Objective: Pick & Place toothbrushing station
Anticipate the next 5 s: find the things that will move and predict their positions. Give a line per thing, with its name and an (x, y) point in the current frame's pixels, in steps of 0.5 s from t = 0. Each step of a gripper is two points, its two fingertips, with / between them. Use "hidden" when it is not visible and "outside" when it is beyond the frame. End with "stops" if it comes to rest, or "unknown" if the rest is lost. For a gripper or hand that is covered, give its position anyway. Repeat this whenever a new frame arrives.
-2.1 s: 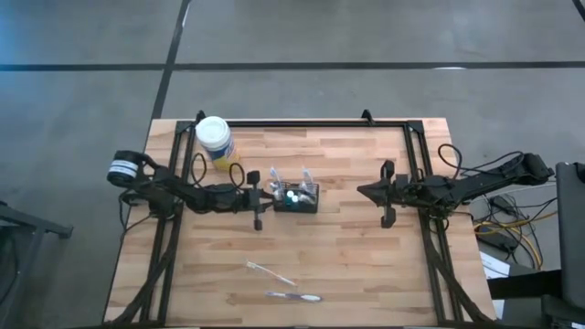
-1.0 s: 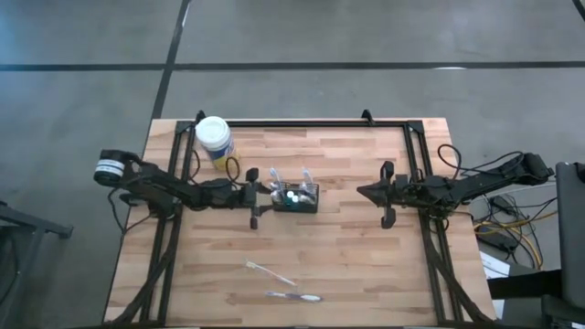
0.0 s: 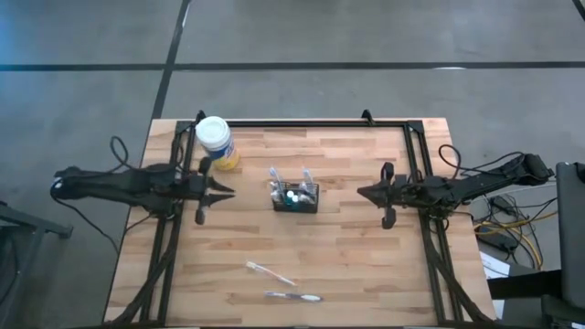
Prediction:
white and pink toothbrush: (271, 273) (271, 273) (271, 273) (271, 273) (271, 273) (271, 273) (271, 273) (272, 272) (272, 261) (274, 240) (278, 220)
robot's left gripper: (236, 191)/(236, 196) (235, 196)/(235, 196) (234, 197)/(234, 198) (230, 198)/(230, 198) (248, 242)/(245, 250) (261, 259)/(253, 276) (263, 263)/(255, 277) (263, 265)/(260, 268) (265, 250)/(265, 251) (260, 228)/(259, 229) (264, 206)/(264, 206)
robot's right gripper: (357, 191)/(357, 190) (356, 192)/(356, 192) (355, 194)/(355, 194) (355, 194)/(355, 194) (355, 194)/(355, 194) (355, 195)/(355, 195) (355, 194)/(355, 194) (355, 194)/(355, 194) (356, 192)/(356, 192) (354, 196)/(354, 196) (331, 199)/(332, 194)

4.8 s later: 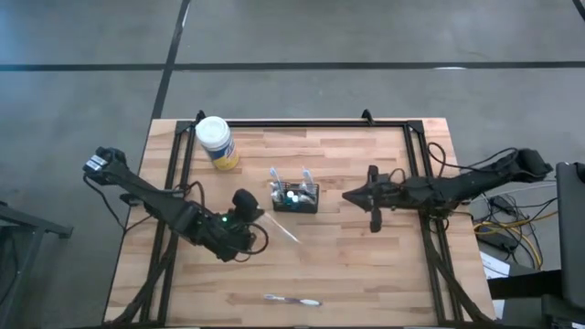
white and pink toothbrush: (278, 224) (279, 215) (279, 206) (280, 199) (280, 194) (280, 191) (284, 193) (299, 194) (321, 194) (342, 194) (321, 199)
robot's left gripper: (263, 212)/(263, 212) (264, 202)/(264, 202) (268, 193)/(268, 193) (268, 190)/(268, 190) (269, 185)/(269, 185) (269, 186)/(269, 186) (268, 195)/(265, 197) (231, 203)/(230, 219) (218, 203)/(218, 206) (218, 206)/(218, 206) (219, 196)/(219, 197)
robot's right gripper: (343, 196)/(343, 196) (314, 198)/(316, 185) (289, 205)/(291, 189) (288, 212)/(286, 197) (288, 213)/(286, 201) (287, 207)/(287, 205) (289, 207)/(288, 206) (301, 206)/(300, 205) (332, 201)/(331, 200) (343, 194)/(343, 193) (325, 194)/(325, 193)

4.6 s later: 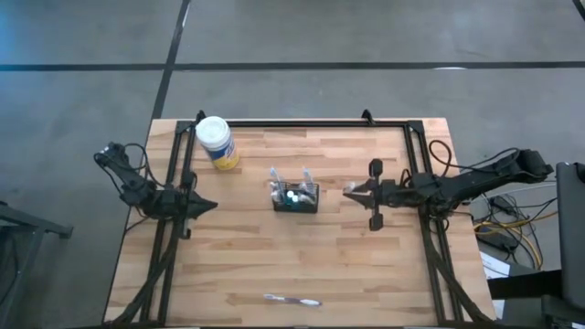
white and pink toothbrush: (346, 194) (314, 201) (282, 207) (270, 213) (272, 216) (272, 213) (272, 208) (273, 205) (273, 203) (273, 202) (266, 201)
robot's left gripper: (218, 208)/(218, 208) (221, 196)/(221, 197) (235, 198)/(236, 208) (255, 200)/(255, 220) (273, 199)/(271, 219) (264, 197)/(262, 217) (263, 192)/(258, 220) (273, 191)/(267, 219) (278, 190)/(272, 217) (280, 193)/(277, 208) (277, 203)/(276, 204)
robot's right gripper: (343, 193)/(343, 192) (315, 196)/(315, 195) (273, 207)/(273, 206) (265, 211)/(265, 210) (266, 214)/(266, 213) (268, 208)/(268, 207) (269, 206)/(269, 204) stops

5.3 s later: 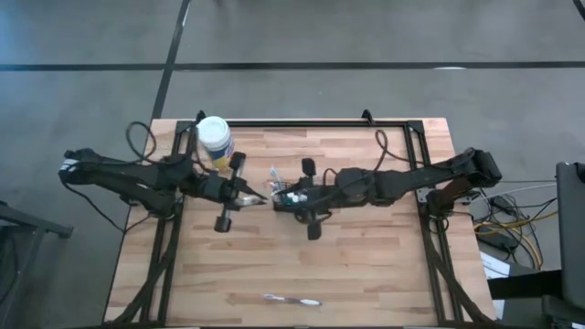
white and pink toothbrush: (256, 201) (216, 190) (187, 187) (206, 200) (211, 200) (214, 197) (238, 204) (266, 211) (278, 198) stops
robot's left gripper: (266, 198)/(266, 200) (225, 189)/(224, 190) (209, 191)/(209, 192) (217, 200)/(217, 201) (219, 201)/(219, 203) (220, 198)/(220, 199) (249, 203)/(248, 204) (276, 208)/(276, 210) (287, 192)/(287, 194) (287, 199)/(287, 200) (267, 198)/(267, 199)
robot's right gripper: (276, 207)/(275, 195) (335, 191)/(334, 186) (367, 191)/(367, 191) (373, 194)/(373, 194) stops

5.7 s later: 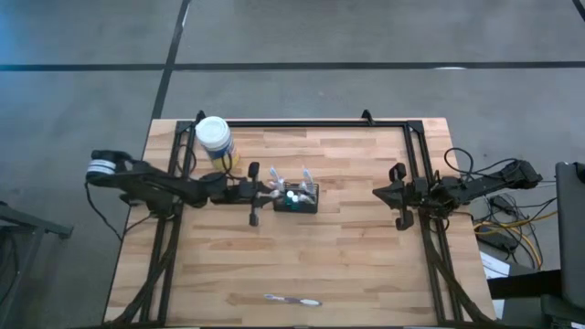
robot's left gripper: (284, 193)/(284, 194) (289, 194)/(289, 196) (290, 197)/(291, 200) (290, 195)/(290, 204) (283, 191)/(283, 204) (280, 190)/(279, 204) (264, 195)/(264, 195) (232, 193)/(232, 193) (229, 195)/(229, 195) stops
robot's right gripper: (373, 192)/(373, 192) (373, 192)/(373, 192) (373, 192)/(373, 192) (373, 192)/(373, 192) (373, 192)/(373, 192) (373, 192)/(373, 192) (373, 192)/(373, 192) (370, 194)/(370, 194) (366, 196)/(366, 196) (334, 217)/(334, 217) (292, 286)/(291, 284)

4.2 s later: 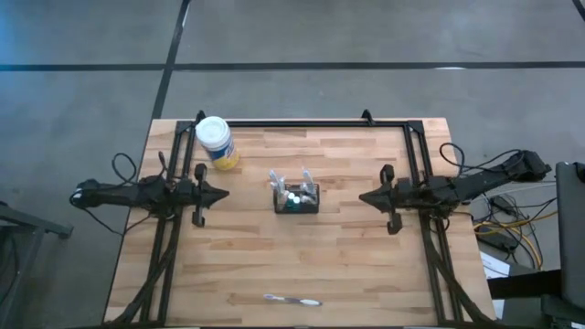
white and purple-grey toothbrush: (293, 300) (293, 300) (293, 300) (293, 300) (293, 300) (293, 300) (284, 294) (277, 279) (286, 232) (321, 205) (347, 195)
robot's right gripper: (360, 197)/(360, 197) (314, 243)/(314, 243) (285, 301)/(284, 292) (284, 309)/(285, 291) (287, 307)/(288, 290) (289, 301)/(290, 292) (283, 294)/(283, 293) (270, 282)/(270, 282) (288, 227)/(288, 227) (323, 202)/(323, 202) (341, 198)/(341, 198)

